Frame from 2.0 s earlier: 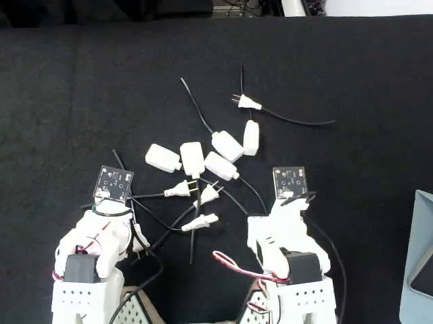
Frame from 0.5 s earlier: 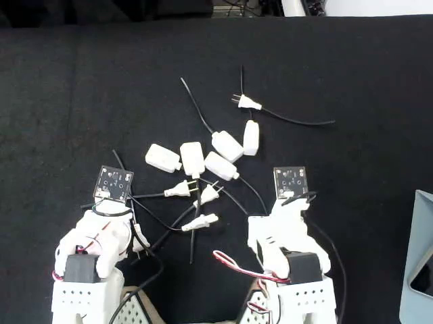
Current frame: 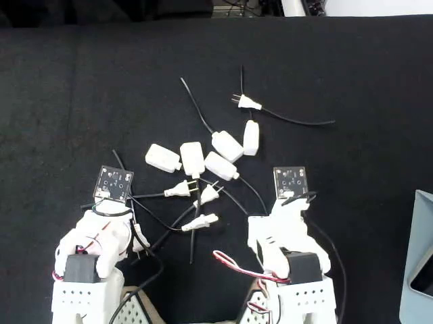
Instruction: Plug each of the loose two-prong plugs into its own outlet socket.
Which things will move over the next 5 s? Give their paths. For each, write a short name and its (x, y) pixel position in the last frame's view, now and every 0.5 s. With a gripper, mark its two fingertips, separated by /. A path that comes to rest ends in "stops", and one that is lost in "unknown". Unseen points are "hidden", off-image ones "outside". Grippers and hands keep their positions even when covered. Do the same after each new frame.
left gripper: (115, 226)/(122, 227) (115, 227)/(122, 228) (89, 220)/(97, 220) (83, 220)/(91, 219) (83, 220)/(91, 219) (83, 220)/(91, 219) (82, 218)/(90, 218) (82, 216)/(90, 216) (87, 212)/(97, 214) (101, 206)/(114, 212) (115, 201)/(131, 209)
right gripper: (262, 213)/(271, 211) (260, 205)/(269, 203) (236, 178)/(247, 174) (205, 187)/(218, 174) (199, 206)/(209, 191) (194, 226)/(199, 207) (193, 217)/(199, 201) (194, 201)/(200, 188) (190, 193)/(197, 183) (180, 198)/(188, 188) (170, 203)/(178, 193)

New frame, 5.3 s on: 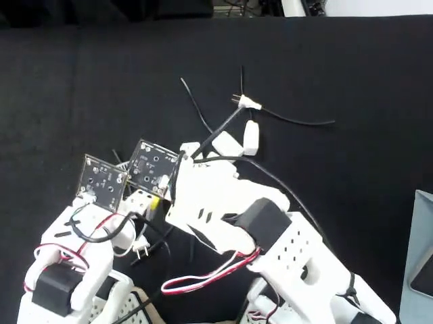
white outlet socket: hidden hidden (163, 158) (163, 159) (163, 159) (162, 153) (161, 146) (161, 142) (163, 140) (152, 153) (144, 159)
white outlet socket: (192, 159) (192, 159) (192, 159) (193, 158) (193, 155) (194, 145) (194, 134) (195, 125) (197, 117) stops
left gripper: (124, 197)/(141, 208) (123, 168)/(145, 182) (131, 144)/(154, 163) (152, 144)/(162, 167) (169, 143)/(168, 169) (167, 138)/(167, 163) (165, 133)/(166, 156) (165, 129)/(167, 151) (166, 129)/(170, 148) (151, 140)/(162, 159) (139, 146)/(154, 164)
right gripper: (164, 206)/(173, 196) (189, 179)/(198, 170) (211, 153)/(220, 144) stops

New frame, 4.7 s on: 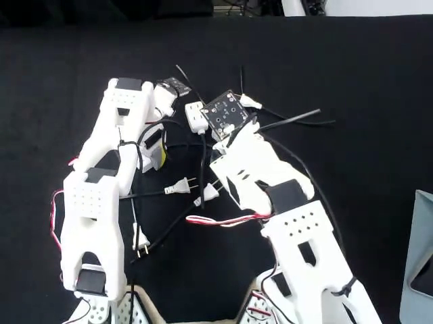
white two-prong plug: hidden (216, 148) (215, 145) (174, 157) (144, 167) (135, 172) (130, 171) (130, 169) (130, 169) (136, 176) (135, 177)
white outlet socket: (147, 159) (142, 159) (141, 174) (141, 176) (141, 176) (141, 176) (141, 176) (141, 176) (141, 176) hidden hidden
left gripper: (144, 146)/(158, 163) (134, 146)/(151, 165) (127, 128)/(148, 142) (76, 142)/(96, 149) (44, 155)/(64, 157) (44, 163)/(66, 161) stops
right gripper: (214, 153)/(223, 145) (212, 152)/(223, 144) (211, 149)/(221, 141) (169, 161)/(181, 153) (140, 171)/(151, 163) (131, 176)/(141, 168) (126, 175)/(136, 167) (125, 174)/(136, 166) (126, 175)/(136, 166) (132, 181)/(141, 172) (131, 181)/(141, 172)

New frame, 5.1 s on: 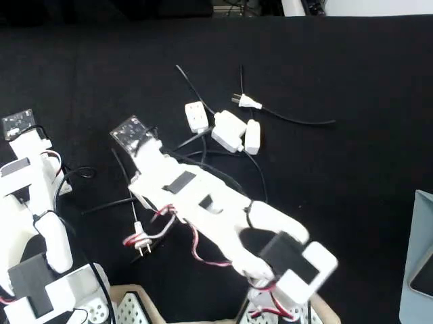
white two-prong plug: (135, 177) hidden (130, 105) (110, 101) stops
white outlet socket: hidden hidden (139, 112) (123, 107) stops
white outlet socket: (196, 117) (196, 117) (198, 111) (196, 107) hidden hidden hidden hidden (166, 145) (160, 171) (159, 171)
white outlet socket: (230, 124) (230, 124) (231, 124) (231, 124) hidden hidden hidden hidden (192, 173) (190, 202) (192, 205)
right gripper: (131, 181)/(141, 172) (128, 172)/(138, 164) (129, 110)/(143, 103) (133, 103)/(146, 97) (177, 111)/(201, 99) (184, 119)/(207, 109) (187, 118)/(208, 110) (179, 113)/(198, 108) (157, 146)/(177, 142) (153, 171)/(175, 165) (169, 186)/(188, 173)

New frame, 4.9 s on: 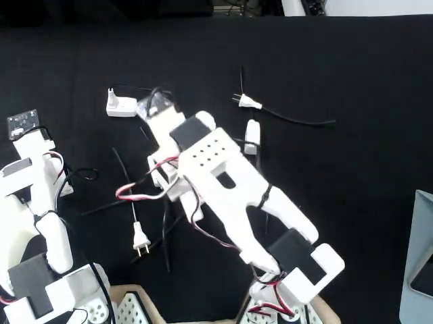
white two-prong plug: (141, 239) (141, 239) (141, 239) (141, 239) (141, 239) (141, 239) hidden hidden hidden hidden (139, 250)
white outlet socket: (191, 205) (195, 208) hidden hidden (192, 180) stops
left gripper: (47, 167)/(69, 165) (47, 167)/(69, 165) (47, 167)/(69, 165) (41, 170)/(63, 167) (36, 173)/(58, 169) (36, 173)/(58, 169) (35, 173)/(57, 169) (24, 172)/(43, 167) (10, 171)/(26, 166) (2, 174)/(18, 169) (4, 179)/(21, 173)
right gripper: (166, 181)/(185, 169) (181, 205)/(200, 192) (175, 180)/(193, 170) (160, 196)/(177, 185) (141, 220)/(158, 207) (131, 242)/(149, 229) (130, 247)/(147, 235) (130, 249)/(146, 238) (131, 249)/(145, 240) (132, 245)/(145, 236) (132, 234)/(147, 224)

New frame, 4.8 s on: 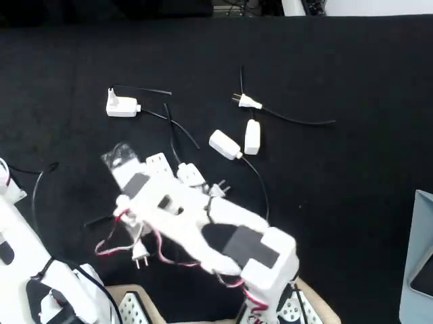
white two-prong plug: hidden (181, 188) hidden hidden hidden (183, 188) (183, 188) hidden (193, 171) (193, 173) (194, 175)
white two-prong plug: (216, 192) (214, 193) (214, 193) hidden (214, 193) (214, 193) (223, 201) hidden (227, 211) stops
white two-prong plug: (139, 250) (139, 250) (146, 248) (155, 245) (159, 243) hidden hidden hidden hidden hidden hidden
white outlet socket: (160, 169) (160, 170) (160, 170) hidden (160, 170) (160, 170) (160, 170) (161, 168) (164, 162) (165, 159) (166, 159)
left gripper: (3, 178)/(20, 173) (4, 180)/(22, 174) (5, 180)/(22, 175) (7, 183)/(24, 178) (9, 186)/(27, 180) (9, 186)/(27, 181) (9, 186)/(27, 181) (9, 186)/(27, 181) (9, 186)/(27, 181) (21, 185)/(39, 179) (37, 190)/(56, 185)
right gripper: (133, 232)/(146, 222) (129, 239)/(147, 226) (136, 238)/(153, 226) (147, 217)/(164, 204) (148, 226)/(166, 212) (146, 247)/(163, 233) (153, 251)/(165, 239) (160, 241)/(170, 231) (183, 206)/(193, 197) (208, 183)/(219, 176) (218, 187)/(229, 180)

